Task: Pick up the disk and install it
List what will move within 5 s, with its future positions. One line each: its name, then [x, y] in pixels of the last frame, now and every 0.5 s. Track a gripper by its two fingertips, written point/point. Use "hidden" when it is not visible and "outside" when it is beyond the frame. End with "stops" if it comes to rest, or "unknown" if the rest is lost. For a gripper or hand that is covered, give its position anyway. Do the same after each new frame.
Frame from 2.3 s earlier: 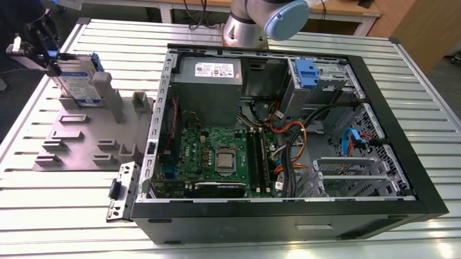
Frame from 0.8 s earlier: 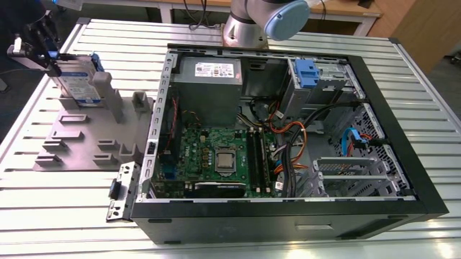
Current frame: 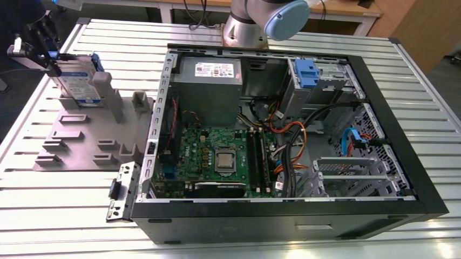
hard disk in blue caddy: [83, 81] [83, 80] [81, 78] [81, 78] [81, 77] [80, 76] [79, 74] [78, 73] stops
gripper: [62, 68]/[58, 77] [62, 68]/[58, 77] [61, 66]/[57, 75] [61, 65]/[56, 74] [60, 64]/[56, 73] [60, 63]/[55, 72] [59, 62]/[54, 71] [57, 60]/[53, 69] stops

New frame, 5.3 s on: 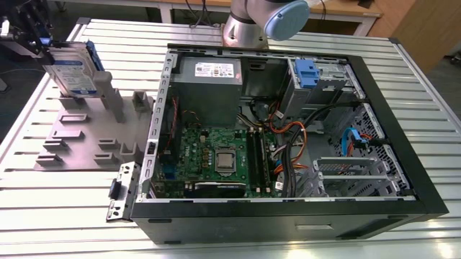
hard disk in blue caddy: [76, 70] [75, 68] [74, 66] [73, 64] [72, 62] [71, 61] [71, 60] [70, 60] [70, 59] stops
gripper: [55, 56]/[51, 65] [54, 54]/[49, 63] [52, 51]/[47, 60] [51, 49]/[46, 58] [49, 47]/[44, 56] [49, 46]/[44, 55] [49, 45]/[44, 54] [48, 44]/[43, 54] [47, 43]/[42, 52] stops

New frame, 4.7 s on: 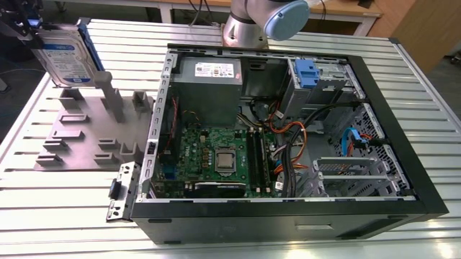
hard disk in blue caddy: [68, 56] [68, 56] [68, 54] [67, 53] [66, 52] [65, 50] [64, 49] [64, 48] [63, 47] stops
gripper: [46, 40]/[40, 50] [45, 40]/[40, 49] [45, 39]/[39, 48] [44, 37]/[38, 46] [43, 35]/[37, 45] [42, 34]/[36, 43] [41, 33]/[35, 42] [40, 32]/[35, 41] [40, 31]/[34, 40] [39, 29]/[33, 38] [38, 27]/[32, 37]

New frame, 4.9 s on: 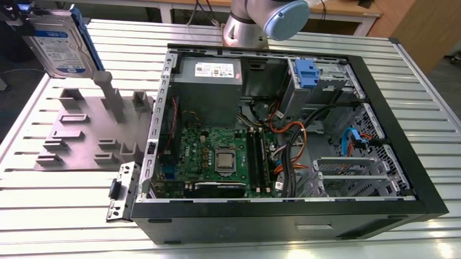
gripper: [38, 28]/[32, 37] [38, 27]/[32, 36] [37, 27]/[31, 36] [37, 26]/[31, 35] [36, 25]/[30, 34] [36, 24]/[30, 33] [35, 24]/[29, 33] [35, 23]/[29, 32] [35, 22]/[28, 31] stops

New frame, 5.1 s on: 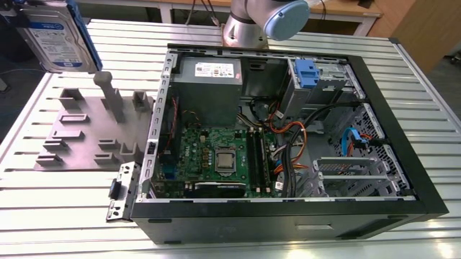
hard disk in blue caddy: [58, 37] [57, 36] [56, 35] [56, 34] [56, 33] [55, 32] [55, 31] [55, 30] [54, 29] [53, 27] [52, 24]
gripper: [33, 19]/[27, 28] [32, 18]/[26, 27] [31, 16]/[25, 25] [30, 15]/[24, 24] [29, 13]/[23, 22] [29, 12]/[22, 21] [28, 11]/[22, 20] [27, 10]/[21, 19] [27, 9]/[20, 18] [25, 7]/[19, 16] [23, 4]/[16, 13]

